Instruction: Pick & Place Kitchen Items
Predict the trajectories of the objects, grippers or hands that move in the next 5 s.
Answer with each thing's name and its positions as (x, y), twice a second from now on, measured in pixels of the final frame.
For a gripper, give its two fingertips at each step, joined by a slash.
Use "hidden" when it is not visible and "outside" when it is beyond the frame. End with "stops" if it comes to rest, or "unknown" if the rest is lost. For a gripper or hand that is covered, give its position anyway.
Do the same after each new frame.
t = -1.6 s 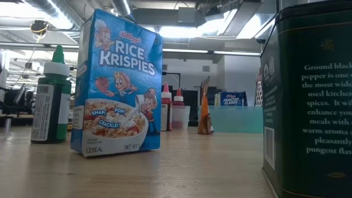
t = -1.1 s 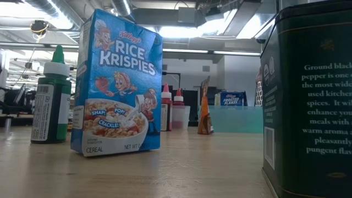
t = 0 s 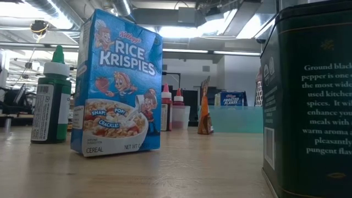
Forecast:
robot's left gripper: outside (115, 33)/(108, 30) (131, 65)/(128, 63) (131, 75)/(128, 73) (132, 84)/(129, 82) (128, 92)/(126, 89) (125, 103)/(123, 102) (124, 104)/(122, 103) (128, 94)/(126, 94) (128, 62)/(127, 58) (145, 36)/(140, 27)
robot's right gripper: outside outside/(184, 2) (193, 5)/(198, 12) (194, 18)/(197, 19) (197, 31)/(197, 32) (196, 35)/(196, 36) (194, 35)/(194, 36) (192, 35)/(193, 36) (191, 34)/(192, 36) (186, 30)/(189, 34) outside/(192, 6)

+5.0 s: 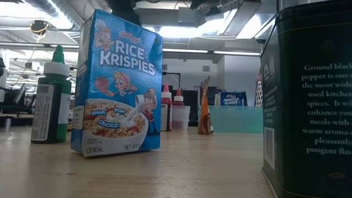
robot's left gripper: (145, 36)/(140, 27) (157, 56)/(150, 48) (166, 73)/(164, 68) (168, 81)/(167, 77) (168, 89)/(168, 87) (168, 90)/(167, 88) (169, 90)/(168, 88) (169, 90)/(168, 88) (169, 99)/(168, 99) stops
robot's right gripper: outside/(192, 6) outside outside outside outside outside outside stops

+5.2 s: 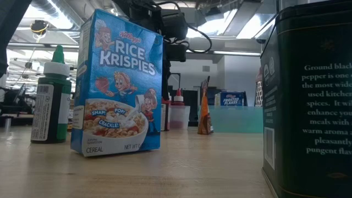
pink-capped food coloring bottle: (163, 109) hidden (162, 54) hidden hidden hidden hidden hidden hidden hidden hidden
robot's left gripper: (166, 100)/(165, 100) (160, 76)/(159, 75) (164, 46)/(164, 45) (161, 63)/(162, 62) (162, 83)/(162, 83) (163, 90)/(163, 89) (164, 95)/(164, 94) (162, 99)/(162, 99) (162, 103)/(163, 103) (162, 103)/(163, 102) (163, 99)/(165, 97)

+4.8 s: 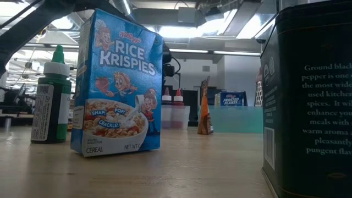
robot's left gripper: (163, 101)/(164, 100) (164, 82)/(165, 81) (153, 35)/(154, 32) (131, 17)/(130, 9) (100, 31)/(92, 22) (90, 31)/(80, 23) (88, 23)/(78, 3) outside outside outside outside

